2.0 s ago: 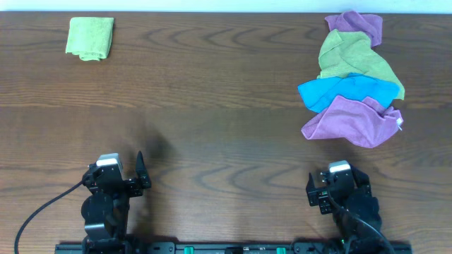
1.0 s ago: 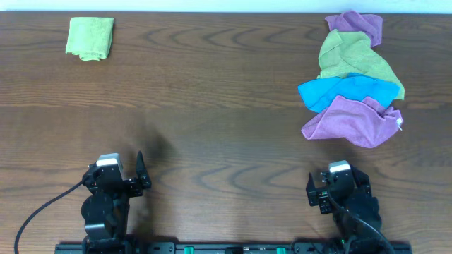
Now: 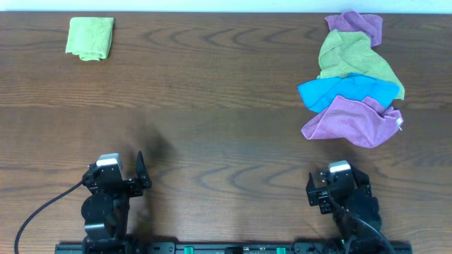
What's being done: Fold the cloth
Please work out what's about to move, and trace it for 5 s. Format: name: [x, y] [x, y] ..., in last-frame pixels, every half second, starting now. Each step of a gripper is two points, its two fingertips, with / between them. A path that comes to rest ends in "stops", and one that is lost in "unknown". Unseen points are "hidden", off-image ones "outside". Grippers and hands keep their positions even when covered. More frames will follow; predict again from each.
purple cloth with white tag: [353, 122] [353, 122] [353, 122] [353, 122] [353, 122] [352, 122] [309, 115] [265, 107] [250, 114] [270, 136] [270, 136]
robot's right gripper: [311, 174]/[348, 165] [329, 135]/[371, 137] [355, 117]/[393, 130] [366, 126]/[390, 137] [379, 110]/[383, 111] [368, 120]/[382, 125] [376, 115]/[376, 115] [280, 22]/[280, 22] [282, 83]/[319, 82] [256, 105]/[283, 98] [260, 119]/[284, 111]

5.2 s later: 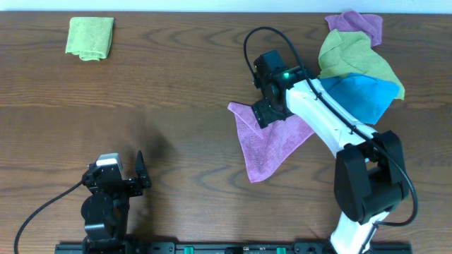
purple cloth with white tag: [270, 136] [270, 136] [268, 133] [266, 130] [266, 128] [260, 122] [253, 116] [221, 121] [214, 123] stops
robot's right gripper: [263, 119]/[287, 109] [273, 117]/[279, 111] [261, 84]/[261, 83] [250, 88]/[267, 78] [275, 105]/[275, 105] [258, 112]/[258, 112] [248, 108]/[248, 108] [204, 114]/[204, 114] [198, 87]/[218, 71] [260, 115]/[288, 101] [264, 167]/[299, 146]

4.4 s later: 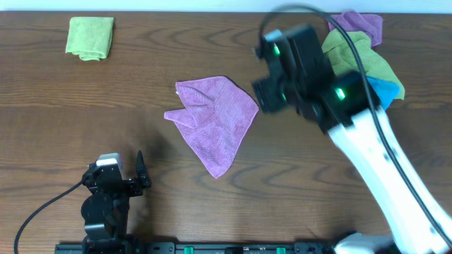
robot's left gripper: [104, 158]/[140, 153] [104, 158]/[140, 153] [120, 149]/[151, 146] [119, 124]/[149, 120] [160, 73]/[190, 75] [189, 87]/[190, 88] [190, 78]/[190, 78] [187, 84]/[187, 84] [186, 87]/[187, 88] [181, 86]/[182, 87] [180, 89]/[181, 89]
robot's right gripper: [258, 95]/[284, 82] [265, 161]/[299, 142] [267, 181]/[301, 163] [255, 166]/[289, 150] [253, 147]/[289, 133] [255, 148]/[289, 135] [256, 146]/[283, 136] [255, 146]/[283, 136] [250, 146]/[268, 139] [228, 159]/[228, 159] [223, 163]/[223, 163]

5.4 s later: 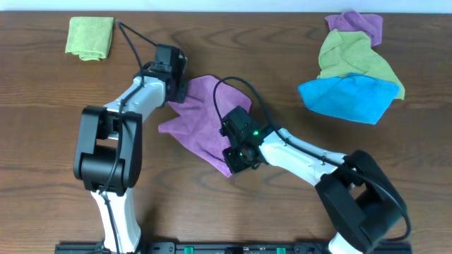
purple cloth with white tag: [209, 122] [205, 130] [203, 128] [203, 128] [203, 128] [203, 128] [202, 131] [199, 141] stops
robot's left gripper: [172, 91]/[172, 92] [156, 90]/[156, 90] [152, 91]/[152, 92] [158, 94]/[159, 94] [177, 151]/[178, 151] [173, 153]/[173, 153] [170, 160]/[170, 160] [164, 174]/[165, 174] stops
robot's right gripper: [234, 163]/[234, 163] [255, 157]/[255, 157] [255, 150]/[255, 150] [246, 109]/[246, 109] [243, 98]/[243, 98] [231, 105]/[231, 105] [230, 116]/[230, 116] [224, 137]/[224, 137] [240, 115]/[240, 115] [229, 113]/[229, 113] [233, 112]/[233, 112]

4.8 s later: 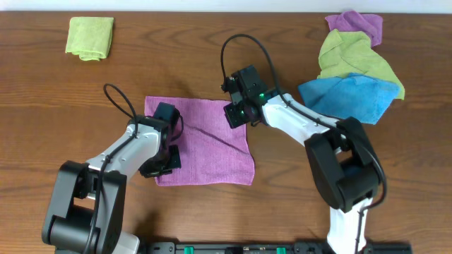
robot's left gripper: [164, 174]/[165, 174] [164, 177]/[165, 177] [165, 175]/[166, 175] [162, 121]/[163, 121] [139, 158]/[145, 155] [141, 176]/[152, 166] [143, 176]/[155, 165] [154, 171]/[165, 161] [163, 165]/[164, 165] stops
robot's right gripper: [231, 115]/[231, 115] [245, 104]/[245, 104] [248, 93]/[248, 93] [256, 90]/[263, 88] [250, 148]/[269, 142] [251, 176]/[266, 175] [249, 177]/[264, 177] [242, 172]/[255, 174] [239, 177]/[251, 178] [234, 193]/[247, 198] [225, 192]/[240, 199]

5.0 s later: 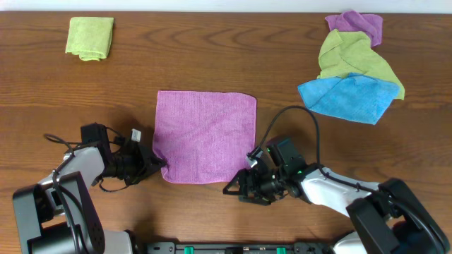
purple cloth with white tag: [205, 137] [205, 137] [205, 137] [205, 137] [205, 139] [206, 140] [207, 141] [209, 136] [210, 122] [211, 113] [214, 110]
robot's left gripper: [165, 164]/[165, 164] [166, 164]/[166, 164] [166, 163]/[166, 163] [165, 162]/[166, 162] [165, 161]/[165, 161] [165, 159]/[165, 158] [165, 158]/[165, 158] [168, 156]/[168, 155] [169, 125]/[169, 125] [166, 110]/[166, 109] [164, 100]/[164, 100]
robot's right gripper: [225, 192]/[240, 199] [234, 172]/[248, 180] [244, 162]/[257, 171] [244, 159]/[258, 167] [242, 168]/[253, 175] [240, 177]/[251, 185] [245, 188]/[245, 188] [246, 183]/[246, 183] [251, 139]/[251, 139] [257, 113]/[257, 113] [262, 104]/[262, 104]

